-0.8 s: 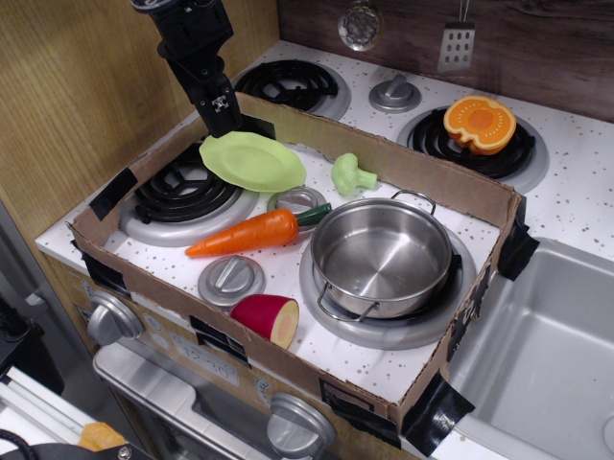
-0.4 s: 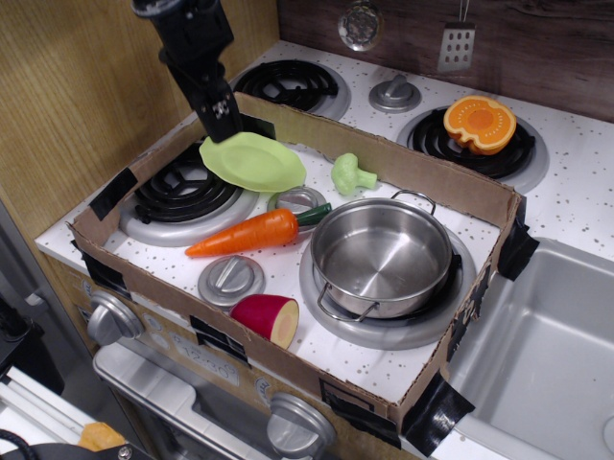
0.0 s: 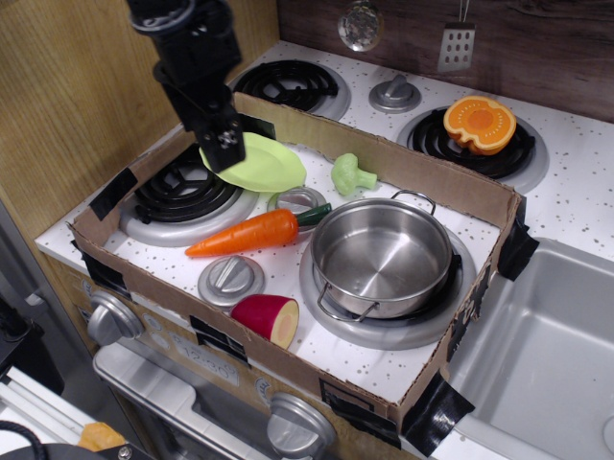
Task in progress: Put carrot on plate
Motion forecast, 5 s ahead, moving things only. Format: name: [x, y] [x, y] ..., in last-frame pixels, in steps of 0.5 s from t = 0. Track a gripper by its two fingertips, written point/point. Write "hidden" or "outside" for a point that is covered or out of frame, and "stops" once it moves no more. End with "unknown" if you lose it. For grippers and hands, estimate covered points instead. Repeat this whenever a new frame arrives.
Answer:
orange toy carrot: [257, 232] [257, 232] [257, 232] [257, 232] [257, 232] [253, 211] [244, 147] [234, 147] [225, 147] [228, 144] [240, 145]
light green plate: [253, 162] [253, 162] [253, 162] [253, 162] [253, 162] [253, 162] [253, 162] [258, 162] [262, 162] [269, 167] [277, 170]
black robot gripper: [230, 167]/[217, 146] [234, 222]/[218, 188] [243, 257]/[224, 214] [257, 260]/[237, 217] [272, 263]/[249, 219] [267, 235]/[250, 204] [259, 169]/[240, 140] [251, 165]/[225, 139] [243, 162]/[210, 138] [247, 162]/[206, 136] [247, 152]/[205, 129]

